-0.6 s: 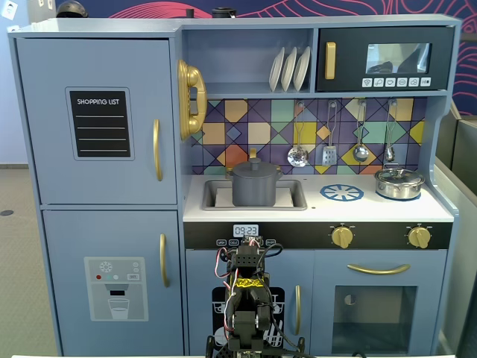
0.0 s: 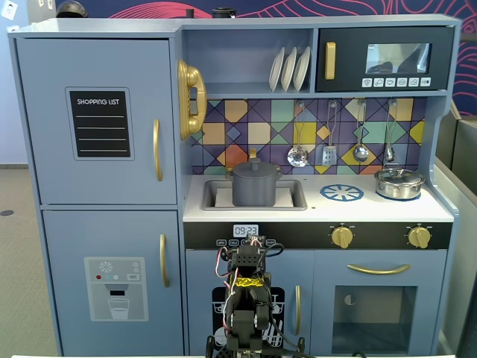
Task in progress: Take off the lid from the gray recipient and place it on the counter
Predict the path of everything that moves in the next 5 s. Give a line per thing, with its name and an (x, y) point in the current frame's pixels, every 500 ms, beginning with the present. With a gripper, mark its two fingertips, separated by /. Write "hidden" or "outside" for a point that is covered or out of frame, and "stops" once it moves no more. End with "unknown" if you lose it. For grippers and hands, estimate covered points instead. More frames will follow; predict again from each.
gray pot lid: (255, 169) (255, 169) (255, 169) (255, 169) (255, 169) (256, 168) (269, 165) (290, 159) (315, 177) (325, 189) (331, 200)
black robot gripper: (250, 251)/(255, 251) (249, 206)/(259, 206) (248, 169)/(264, 169) (250, 164)/(269, 164) (251, 162)/(269, 163) (252, 161)/(263, 162) (264, 158)/(271, 159) (282, 154)/(289, 156) (311, 170)/(318, 172) (321, 182)/(329, 184) (327, 191)/(334, 193)

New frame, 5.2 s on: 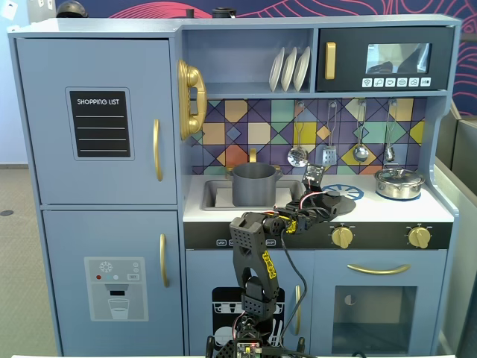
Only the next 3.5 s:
black robot gripper: (329, 195)/(336, 197) (304, 190)/(313, 192) (279, 185)/(289, 188) (267, 202)/(276, 204) (257, 225)/(265, 226) (248, 247)/(254, 247) (246, 252)/(252, 252) (246, 252)/(251, 252)

